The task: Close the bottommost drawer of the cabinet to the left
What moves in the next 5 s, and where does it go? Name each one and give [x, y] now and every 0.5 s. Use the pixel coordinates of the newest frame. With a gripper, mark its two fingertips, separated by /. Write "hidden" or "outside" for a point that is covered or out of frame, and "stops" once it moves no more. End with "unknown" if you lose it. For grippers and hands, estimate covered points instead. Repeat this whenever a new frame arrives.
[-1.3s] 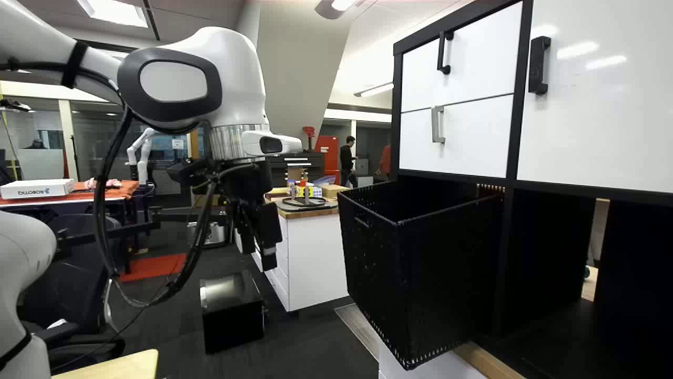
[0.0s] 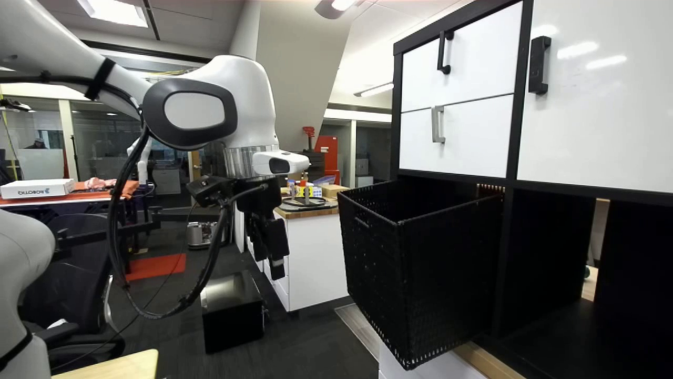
black woven basket drawer: [423, 264] [423, 264] [423, 264] [426, 264] [441, 262] [458, 260] [469, 258] [478, 257] stops
robot gripper: [279, 278]/[260, 260] [310, 273]/[291, 257] [342, 269]/[323, 255] [371, 264]/[351, 252] [390, 258]/[366, 247] [409, 254]/[381, 245] [422, 253]/[394, 243] [432, 251]/[403, 241] [416, 255]/[388, 245] [394, 261]/[366, 249] [374, 266]/[347, 253]

